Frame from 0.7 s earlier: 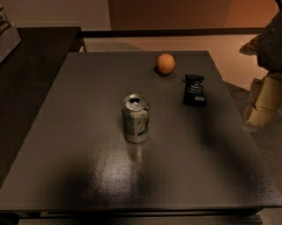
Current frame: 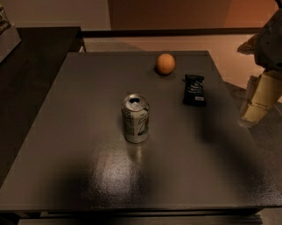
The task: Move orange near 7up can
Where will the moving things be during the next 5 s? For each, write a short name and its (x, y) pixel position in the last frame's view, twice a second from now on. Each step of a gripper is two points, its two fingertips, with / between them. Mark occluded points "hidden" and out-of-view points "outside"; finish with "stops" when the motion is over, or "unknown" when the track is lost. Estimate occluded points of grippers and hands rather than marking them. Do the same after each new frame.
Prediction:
robot gripper: (245, 124)/(239, 50) (231, 110)/(233, 46) (218, 96)/(227, 42) (205, 86)/(221, 40) (197, 84)/(215, 44) (180, 82)/(202, 47) (169, 79)/(193, 48) (163, 77)/(186, 48) (161, 74)/(177, 53) (161, 72)/(169, 58) (164, 72)/(171, 59)

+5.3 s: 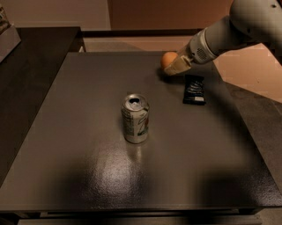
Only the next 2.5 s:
orange: (171, 62) (171, 71) (168, 85) (164, 97) (160, 103) (155, 110)
robot gripper: (167, 72)/(174, 58) (169, 83)/(173, 65) (168, 97)/(170, 77) (166, 109)/(166, 87) (162, 116)/(160, 93) (158, 123)/(155, 99)

